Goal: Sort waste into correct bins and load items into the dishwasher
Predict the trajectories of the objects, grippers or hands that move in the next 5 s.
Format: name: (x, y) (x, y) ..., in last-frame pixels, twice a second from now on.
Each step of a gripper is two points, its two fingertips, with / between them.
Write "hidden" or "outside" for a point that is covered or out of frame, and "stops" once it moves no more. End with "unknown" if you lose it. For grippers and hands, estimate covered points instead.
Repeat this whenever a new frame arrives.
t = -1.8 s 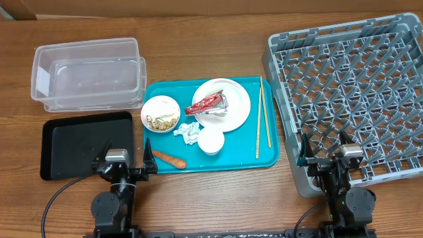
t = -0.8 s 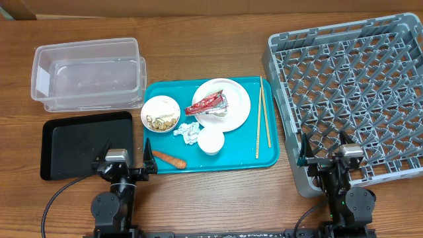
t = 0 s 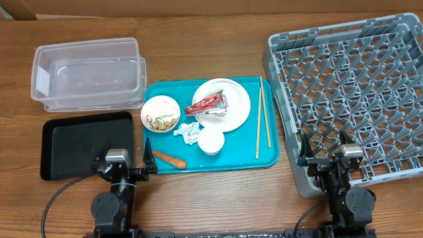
red foil wrapper: (208, 104) (208, 104) (208, 104) (208, 104) (208, 104) (208, 104) (208, 104) (205, 95) (200, 80) (195, 65) (167, 65)
robot's left gripper: (112, 140)/(147, 139) (112, 140)/(147, 139) (112, 141)/(147, 139) (110, 143)/(145, 141) (102, 130)/(140, 128) (111, 126)/(148, 123) (114, 98)/(151, 97) (175, 85)/(203, 100) (191, 108)/(203, 116) (187, 94)/(187, 94) (98, 64)/(98, 64)
robot's right gripper: (304, 135)/(340, 132) (304, 135)/(340, 132) (304, 135)/(340, 132) (306, 135)/(341, 133) (316, 127)/(355, 128) (310, 121)/(347, 123) (306, 122)/(342, 123) stops

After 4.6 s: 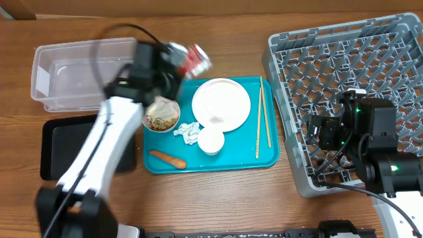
red foil wrapper: (194, 61) (161, 66) (128, 70) (102, 74) hidden hidden hidden (101, 75) hidden (101, 75) (101, 75)
small crumpled white tissue: (164, 113) (164, 113) (164, 113) (164, 113) hidden hidden hidden (118, 83) hidden (122, 83) (122, 83)
robot's left gripper: (172, 75)/(172, 75) (94, 70)/(95, 70) (105, 78)/(129, 73) (152, 104)/(175, 103) (161, 114)/(167, 114) (160, 106)/(160, 106) (119, 62)/(119, 62) (97, 67)/(120, 62) (167, 104)/(187, 103) (181, 137)/(201, 133) (184, 136)/(203, 131)

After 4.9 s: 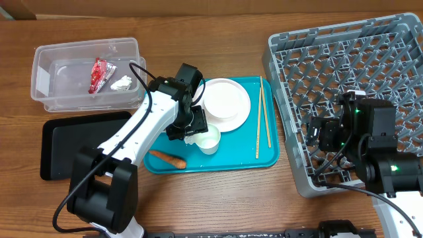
large crumpled white tissue: (188, 132) (188, 132) (188, 132) (189, 133) (189, 135) (185, 126) hidden (103, 90) stops
white cup: (208, 139) (205, 141) (206, 143) (207, 147) (208, 149) (208, 149) (208, 149) (208, 149) (208, 149) (208, 149) (210, 142)
robot's left gripper: (182, 136)/(202, 131) (185, 132)/(205, 127) (177, 135)/(197, 128) (181, 137)/(195, 131) (181, 142)/(192, 137) (186, 138)/(186, 138) (128, 69)/(128, 69) (82, 65)/(103, 52) (162, 100)/(186, 100) (187, 141)/(208, 146) (199, 149)/(199, 149)

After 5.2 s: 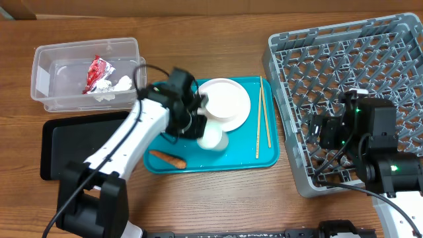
white cup: (212, 137) (237, 96) (256, 87) (264, 94) (265, 96) (266, 95) (287, 86) (358, 86) (416, 107) (410, 128) (406, 131)
robot's left gripper: (202, 130)/(202, 130) (228, 77)/(228, 77) (244, 90)/(244, 90) (253, 96)/(253, 96) (254, 98)/(254, 98) (255, 98)/(256, 96) (226, 96)/(237, 93) (151, 91)/(174, 88) (143, 93)/(167, 89) stops
robot's right gripper: (311, 118)/(348, 122) (268, 110)/(286, 91) (265, 118)/(270, 87) (267, 120)/(269, 86) (267, 114)/(269, 89) (267, 112)/(269, 91) (273, 94)/(284, 85) (368, 80)/(387, 91) outside (415, 118)/outside (397, 99)/(415, 128)

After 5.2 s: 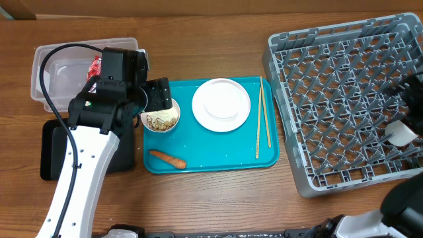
small empty white bowl: (221, 101) (221, 101) (221, 101) (223, 102) (226, 102) (228, 100) (274, 55) (309, 22) hidden (408, 53) (383, 61)
robot's left gripper: (140, 95)/(169, 91) (139, 98)/(167, 94) (116, 106)/(144, 98) stops
robot's right gripper: (378, 88)/(398, 114) (262, 80)/(289, 81) (234, 99)/(256, 98) (239, 104)/(245, 104) (243, 105)/(245, 105) (247, 101)/(247, 101) (267, 83)/(268, 83) (408, 32)/(409, 32) outside (414, 70)/(414, 70) (368, 76)/(392, 81)

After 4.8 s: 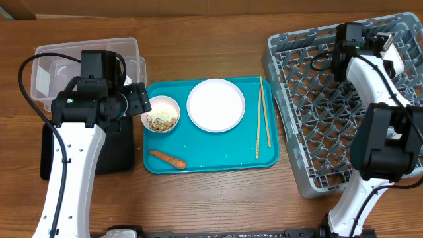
small empty white bowl: (391, 58) (371, 65) (368, 66) (368, 66) (368, 66) (368, 66) (368, 66) (368, 66) (368, 66) (368, 66) hidden
round white plate: (215, 105) (215, 105) (215, 105) (215, 105) (215, 105) (215, 105) (215, 105) (215, 105) (215, 106) (225, 92) (302, 30)
robot's right gripper: (377, 74)/(395, 78) (353, 51)/(385, 59) (289, 54)/(322, 56) (275, 62)/(307, 61) (272, 63)/(305, 62) (264, 66)/(295, 64) (235, 87)/(262, 80) (233, 104)/(253, 101) (240, 110)/(245, 109) (251, 101)/(251, 101) (353, 18)/(353, 18)

